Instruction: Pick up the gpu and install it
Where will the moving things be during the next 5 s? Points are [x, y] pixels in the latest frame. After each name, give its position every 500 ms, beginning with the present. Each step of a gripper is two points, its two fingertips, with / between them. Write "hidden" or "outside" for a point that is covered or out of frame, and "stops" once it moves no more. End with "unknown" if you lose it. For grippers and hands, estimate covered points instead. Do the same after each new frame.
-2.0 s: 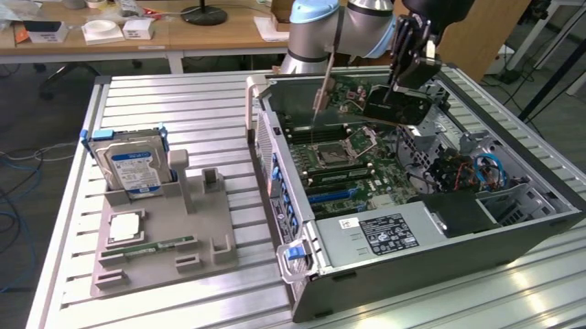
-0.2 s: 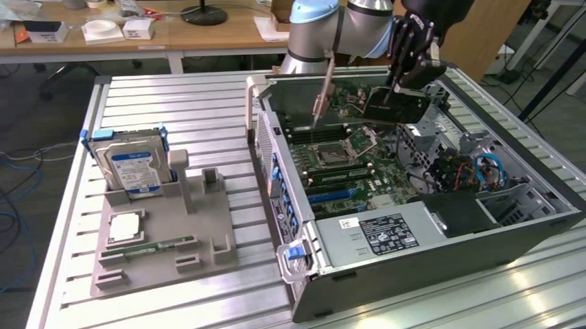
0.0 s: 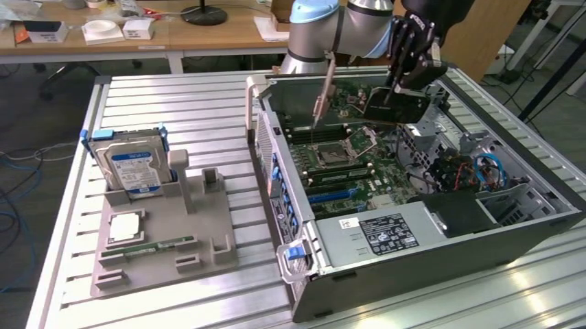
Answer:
graphics card with black heatsink: [373, 102] [373, 106] [373, 109] [374, 112] [373, 114] [373, 116] [371, 119] [368, 123] [364, 129] [361, 133] [360, 138]
gripper: [385, 95]/[388, 102] [385, 98]/[388, 105] [384, 100]/[388, 107] [383, 103]/[388, 110] [383, 103]/[388, 110] [382, 106]/[387, 113] [380, 110]/[385, 117] [378, 115]/[383, 122] [374, 119]/[379, 127] [372, 124]/[376, 131] [370, 129]/[375, 136]

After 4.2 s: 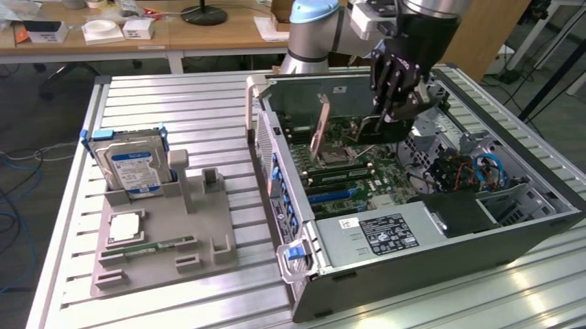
graphics card with black heatsink: [363, 131] [361, 135] [359, 140] [357, 144] [355, 149] [353, 153] [351, 157] [349, 162] [346, 166] [343, 170] [341, 174]
gripper: [373, 121]/[378, 128] [371, 126]/[376, 133] [369, 131]/[373, 138] [367, 135]/[372, 143] [365, 140]/[369, 147] [362, 145]/[366, 152] [359, 149]/[363, 156] [356, 153]/[360, 160] [353, 157]/[357, 164] [350, 161]/[354, 168] [347, 165]/[351, 172]

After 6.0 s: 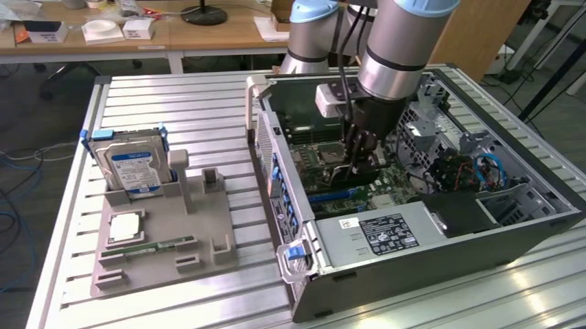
graphics card with black heatsink: [338, 177] [337, 178] [336, 180] [334, 181] [334, 182] [333, 184] [332, 186] stops
gripper: [344, 168]/[347, 175] [343, 169]/[346, 177] [341, 171]/[344, 178] [340, 171]/[343, 179] [340, 172]/[343, 180] [339, 174]/[342, 182] stops

